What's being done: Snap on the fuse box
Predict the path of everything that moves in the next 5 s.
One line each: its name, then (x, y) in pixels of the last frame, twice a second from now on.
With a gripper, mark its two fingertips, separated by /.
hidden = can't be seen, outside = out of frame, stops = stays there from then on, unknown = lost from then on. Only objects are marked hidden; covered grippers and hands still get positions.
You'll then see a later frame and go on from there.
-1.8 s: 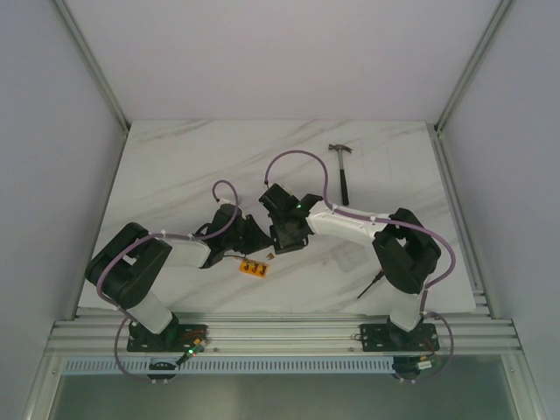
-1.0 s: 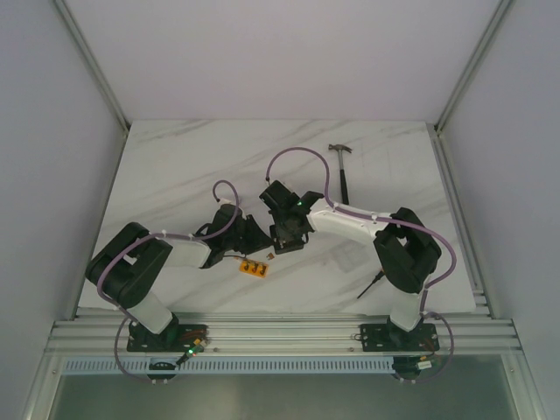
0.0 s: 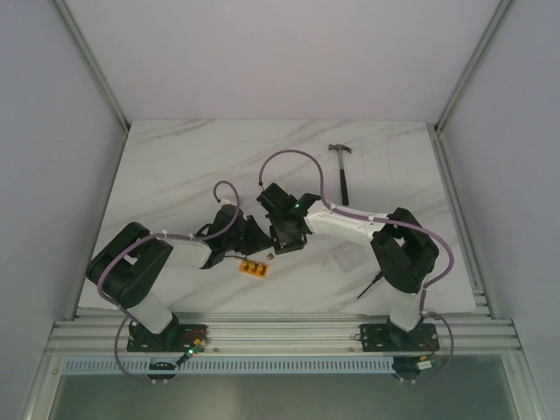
black fuse box: (286, 238) (286, 238) (286, 238) (286, 238) (286, 238) (286, 238) (286, 227) (284, 223) stops
small orange blade fuse: (270, 255) (270, 255) (270, 255) (270, 255) (270, 255) (270, 255) (270, 255) (270, 255) (270, 255) (280, 261) (289, 265)
left gripper: (272, 239)/(271, 244) (272, 239)/(271, 244) (272, 239)/(271, 244) (272, 239)/(271, 244) (272, 239)/(271, 244) (272, 239)/(271, 244) (274, 227)/(275, 234) (251, 217)/(259, 233) (224, 213)/(245, 234) (218, 212)/(242, 234) (218, 212)/(242, 234)
right gripper: (283, 240)/(289, 240) (284, 240)/(289, 240) (284, 240)/(289, 240) (283, 240)/(289, 240) (283, 241)/(289, 241) (285, 242)/(290, 241) (287, 232)/(293, 230) (271, 247)/(282, 243) (266, 257)/(276, 252) (275, 262)/(285, 258) (278, 264)/(292, 259)

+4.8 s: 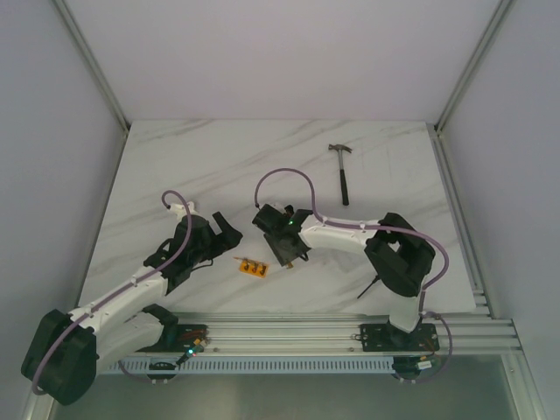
left gripper: (218, 212)/(242, 234) (218, 212)/(242, 235) (218, 213)/(243, 235) (219, 213)/(243, 235) (219, 213)/(243, 235) (219, 213)/(243, 235) (219, 213)/(243, 235) (219, 213)/(244, 236) (230, 215)/(258, 236) (256, 226)/(272, 235) (270, 231)/(275, 235)
right gripper: (283, 265)/(293, 261) (281, 270)/(296, 264) (285, 273)/(299, 268) (284, 269)/(297, 264) (281, 264)/(295, 260) (275, 264)/(290, 260) (274, 265)/(289, 261) (278, 265)/(288, 262) (277, 247)/(284, 248) (274, 233)/(278, 237) (272, 230)/(276, 235)

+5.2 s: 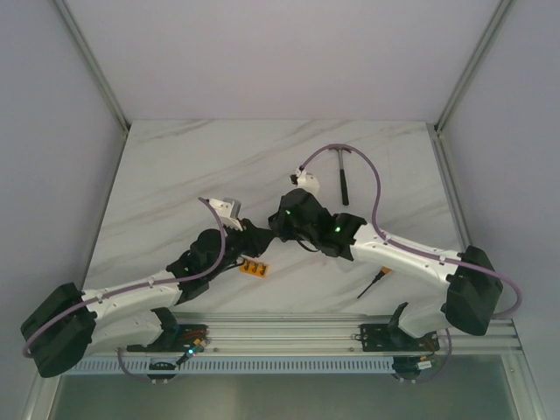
small orange blade fuse: hidden hidden hidden (271, 223) (275, 230) (280, 236) (283, 240) stops
left gripper: (272, 231)/(275, 235) (272, 230)/(273, 234) (271, 230)/(272, 233) (268, 224)/(269, 228) (273, 230)/(274, 234) (278, 236)/(279, 240) (281, 240)/(282, 243) stops
right gripper: (272, 230)/(276, 235) (270, 228)/(274, 234) (271, 226)/(276, 236) (293, 219)/(302, 235) (289, 225)/(296, 236) (286, 231)/(290, 238) (283, 236)/(287, 240) stops

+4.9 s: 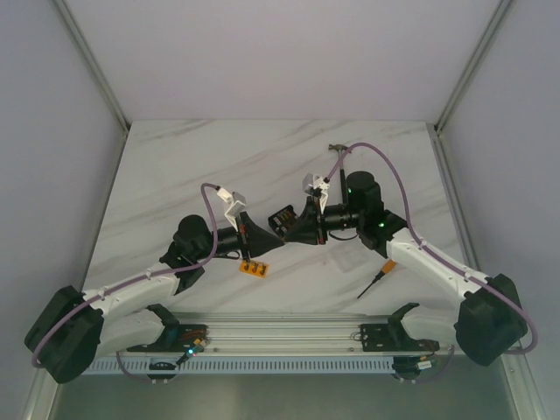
left gripper: (284, 241)/(284, 244) (280, 233)/(281, 238) (272, 220)/(276, 229) stops
right gripper: (284, 238)/(286, 241) (286, 231)/(289, 235) (292, 216)/(296, 220) (289, 217)/(293, 220) (290, 218)/(294, 220) (289, 219)/(293, 221) (287, 221)/(291, 223) (286, 223)/(291, 225) (289, 222)/(293, 224) stops

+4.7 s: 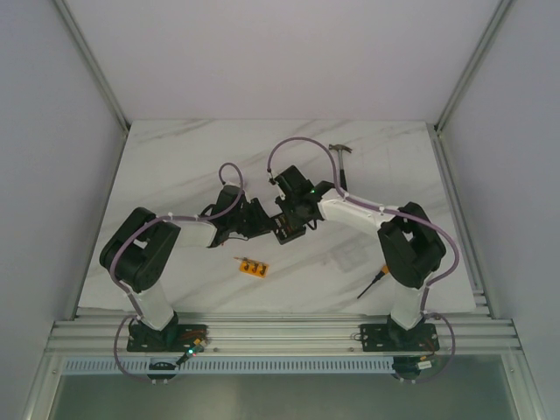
left gripper: (270, 219)/(275, 229) (270, 219)/(275, 229) (270, 219)/(275, 229) (270, 219)/(275, 229) (270, 219)/(275, 229) (269, 222)/(274, 232) (268, 225)/(273, 236) (267, 229)/(271, 240) (268, 228)/(273, 241) (270, 227)/(276, 243) (272, 227)/(278, 246)

